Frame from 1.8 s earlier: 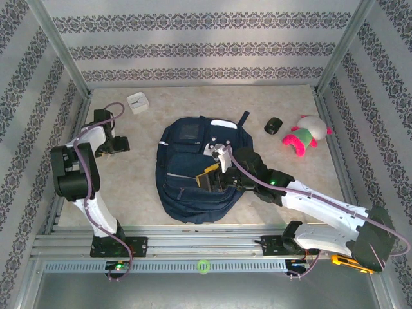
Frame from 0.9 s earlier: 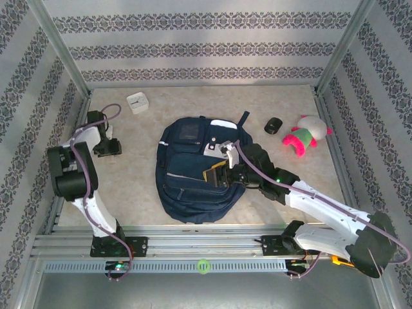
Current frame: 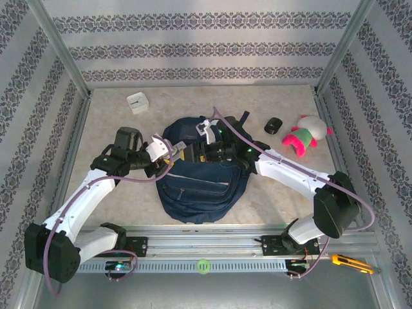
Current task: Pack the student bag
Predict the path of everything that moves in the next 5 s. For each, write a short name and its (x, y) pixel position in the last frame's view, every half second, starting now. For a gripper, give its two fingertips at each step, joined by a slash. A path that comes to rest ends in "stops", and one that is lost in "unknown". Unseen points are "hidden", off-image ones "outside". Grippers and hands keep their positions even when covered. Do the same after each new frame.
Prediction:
clear plastic case: (174, 152) (182, 156) (236, 151) (243, 163) (248, 167) (227, 174) (223, 168) (219, 167) (220, 168) hidden hidden
robot's left gripper: (167, 154)/(171, 163) (173, 154)/(179, 169) (198, 176)/(199, 195) (206, 174)/(207, 180) (207, 167)/(207, 167) (210, 163)/(211, 163) (214, 165)/(215, 165) (215, 163)/(215, 163) (216, 163)/(216, 164) (213, 160)/(218, 179) (186, 166)/(188, 189)
robot's right gripper: (181, 156)/(190, 156) (188, 154)/(190, 154) (246, 151)/(248, 152) (253, 162)/(255, 163) (261, 168)/(262, 169) (240, 173)/(241, 174) (231, 166)/(232, 167) (219, 161)/(222, 166) (237, 162)/(243, 171) (240, 173)/(250, 180) (235, 172)/(242, 176)

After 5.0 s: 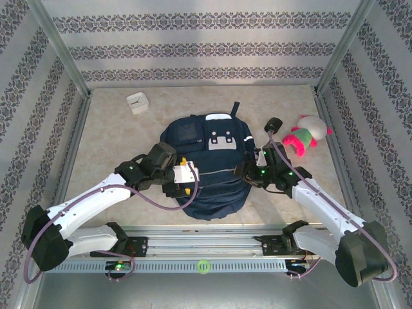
navy blue backpack: (207, 164) (207, 164) (209, 162) (204, 163) (196, 162) stops
robot's left gripper: (186, 166)/(188, 189) (186, 168)/(187, 190) (191, 174)/(191, 184) (189, 178)/(189, 178) (187, 179)/(187, 179) (192, 179)/(192, 179) (194, 179)/(194, 179) (196, 178)/(196, 178) stops
robot's right gripper: (235, 172)/(242, 176) (241, 160)/(250, 165) (234, 168)/(244, 170) (229, 171)/(239, 172) (220, 156)/(230, 157) (221, 173)/(229, 170) (205, 182)/(213, 179) (201, 183)/(210, 180) (206, 179)/(212, 178) (204, 178)/(212, 176) (210, 176)/(210, 176)

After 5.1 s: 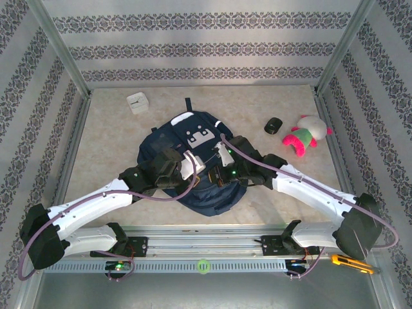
navy blue backpack: (194, 162) (194, 162) (194, 163) (193, 164) (192, 165) (188, 167) (187, 168) (184, 168) stops
robot's left gripper: (198, 178)/(198, 178) (199, 179)/(199, 179) (193, 178)/(193, 178) (189, 170)/(197, 187) (201, 178)/(201, 179) (184, 180)/(184, 185) (196, 172)/(200, 187) (192, 180)/(192, 181) (184, 172)/(187, 191) (199, 179)/(200, 185) (197, 183)/(197, 183)
robot's right gripper: (210, 177)/(210, 177) (209, 179)/(212, 178) (220, 176)/(220, 176) (213, 182)/(213, 182) (214, 182)/(214, 182) (210, 188)/(210, 188) (208, 190)/(208, 190) (211, 185)/(211, 185) (207, 190)/(207, 190) (207, 189)/(207, 189) (214, 178)/(214, 178)

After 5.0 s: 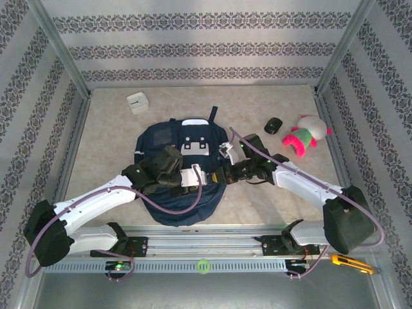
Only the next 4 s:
navy blue backpack: (182, 170) (182, 168) (183, 167) (186, 164) (195, 155) (204, 146) (208, 143) stops
robot's left gripper: (197, 183)/(197, 183) (197, 182)/(197, 183) (169, 161)/(187, 173) (154, 183)/(171, 183) (170, 169)/(181, 169) (181, 153)/(194, 154) (133, 128)/(159, 129) (114, 158)/(139, 158) (119, 146)/(143, 149)
robot's right gripper: (214, 178)/(214, 178) (214, 174)/(214, 174) (222, 160)/(235, 159) (216, 179)/(227, 177) (220, 173)/(229, 174) (231, 163)/(241, 165) (259, 129)/(282, 130) (271, 149)/(293, 150) (266, 146)/(287, 146)

